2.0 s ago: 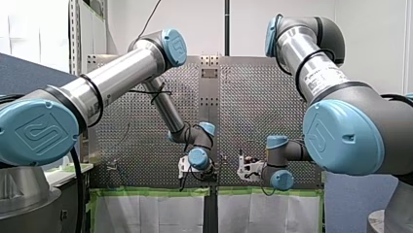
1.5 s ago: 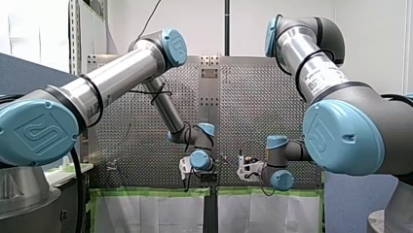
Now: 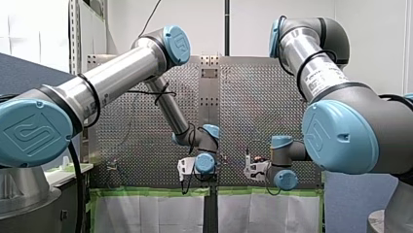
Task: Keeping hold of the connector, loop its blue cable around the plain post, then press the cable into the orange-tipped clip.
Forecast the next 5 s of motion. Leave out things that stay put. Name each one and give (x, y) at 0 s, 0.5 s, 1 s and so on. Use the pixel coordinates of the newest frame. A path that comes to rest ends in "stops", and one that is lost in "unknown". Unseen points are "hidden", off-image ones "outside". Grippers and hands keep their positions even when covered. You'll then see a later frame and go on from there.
robot's left gripper: (207, 165) (208, 164) (211, 167) (213, 162) (215, 168) (212, 168) (208, 164) stops
robot's right gripper: (259, 163) (263, 173) (266, 170) (267, 168) (268, 167) (270, 166) (270, 162) (272, 165) stops

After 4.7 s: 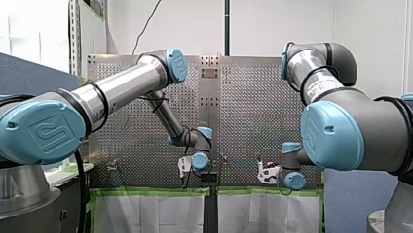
blue cable with connector: (210, 158) (210, 158) (210, 158) (210, 163) (210, 169) (210, 173) (211, 170) (211, 165) (209, 165) (205, 163) (203, 162)
robot's left gripper: (206, 163) (205, 164) (204, 166) (203, 169) (199, 172) (197, 179) (199, 171) (203, 166) (203, 166) (198, 166) (195, 165)
robot's right gripper: (272, 168) (273, 168) (273, 169) (273, 172) (272, 172) (270, 175) (271, 175) (269, 173) (260, 164) (242, 162) (237, 161)

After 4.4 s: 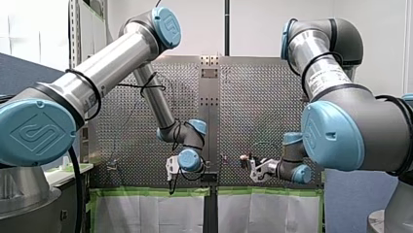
blue cable with connector: (206, 163) (203, 163) (201, 162) (200, 160) (203, 160) (206, 160) (206, 160) (208, 161) (210, 162) (212, 160) (213, 159)
robot's left gripper: (199, 166) (196, 165) (193, 165) (197, 162) (202, 162) (204, 164) (201, 166) (200, 166) (202, 165) (210, 162) (217, 160)
robot's right gripper: (246, 162) (236, 161) (238, 155) (237, 156) (250, 158) (252, 144) (237, 133) (252, 136) (268, 148) (277, 161) (278, 162)

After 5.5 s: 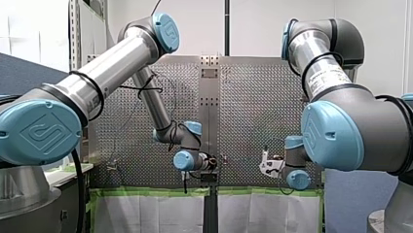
blue cable with connector: (213, 160) (212, 161) (211, 158) (208, 157) (205, 156) stops
robot's left gripper: (215, 162) (212, 166) (204, 163) (196, 150) (192, 146) stops

